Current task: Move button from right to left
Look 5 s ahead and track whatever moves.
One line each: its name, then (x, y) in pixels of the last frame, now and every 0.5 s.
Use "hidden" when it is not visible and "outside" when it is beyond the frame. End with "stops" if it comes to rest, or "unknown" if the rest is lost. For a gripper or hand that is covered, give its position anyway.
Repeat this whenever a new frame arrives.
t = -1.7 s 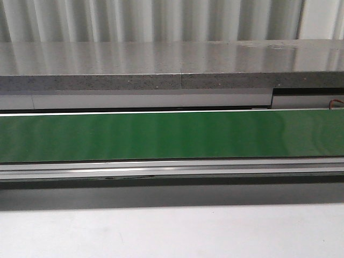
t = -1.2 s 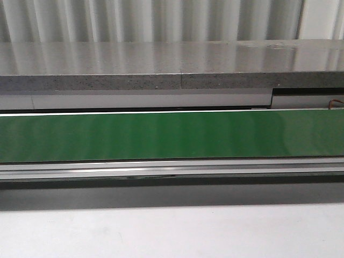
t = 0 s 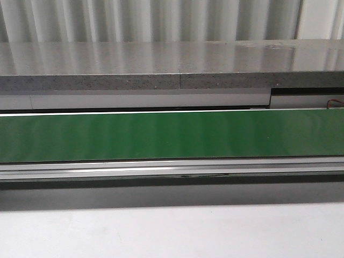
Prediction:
yellow push button with blue base: hidden hidden (343, 113) (341, 117) (328, 120) (311, 121) (293, 121) (274, 122) (253, 122) (232, 123) (213, 123)

